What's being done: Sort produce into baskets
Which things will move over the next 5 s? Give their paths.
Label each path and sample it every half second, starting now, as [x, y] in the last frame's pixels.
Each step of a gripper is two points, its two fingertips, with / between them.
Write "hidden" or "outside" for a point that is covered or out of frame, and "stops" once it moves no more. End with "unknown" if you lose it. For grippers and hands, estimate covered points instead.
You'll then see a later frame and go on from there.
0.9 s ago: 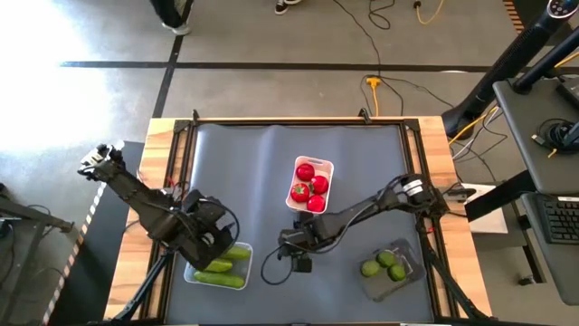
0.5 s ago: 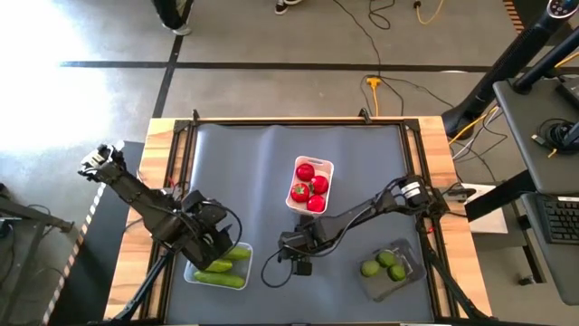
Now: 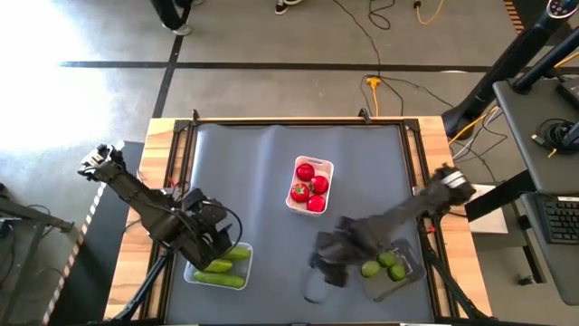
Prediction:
robot's left gripper: [221, 206]/[231, 223] [227, 204]/[238, 222] [236, 209]/[243, 229] [258, 203]/[253, 222] [232, 181]/[229, 200] [222, 179]/[219, 196] [225, 173]/[224, 189] [225, 172]/[225, 189] [229, 179]/[229, 196] [232, 189]/[229, 207] [232, 190]/[230, 207]
robot's right gripper: [328, 259]/[330, 249] [383, 283]/[388, 276] [382, 288]/[390, 277] [344, 250]/[348, 233] [321, 193]/[321, 192] [370, 180]/[370, 180] [385, 188]/[385, 187] [371, 206]/[371, 206] [367, 193]/[367, 193] [363, 200]/[363, 199] [362, 200]/[362, 200]

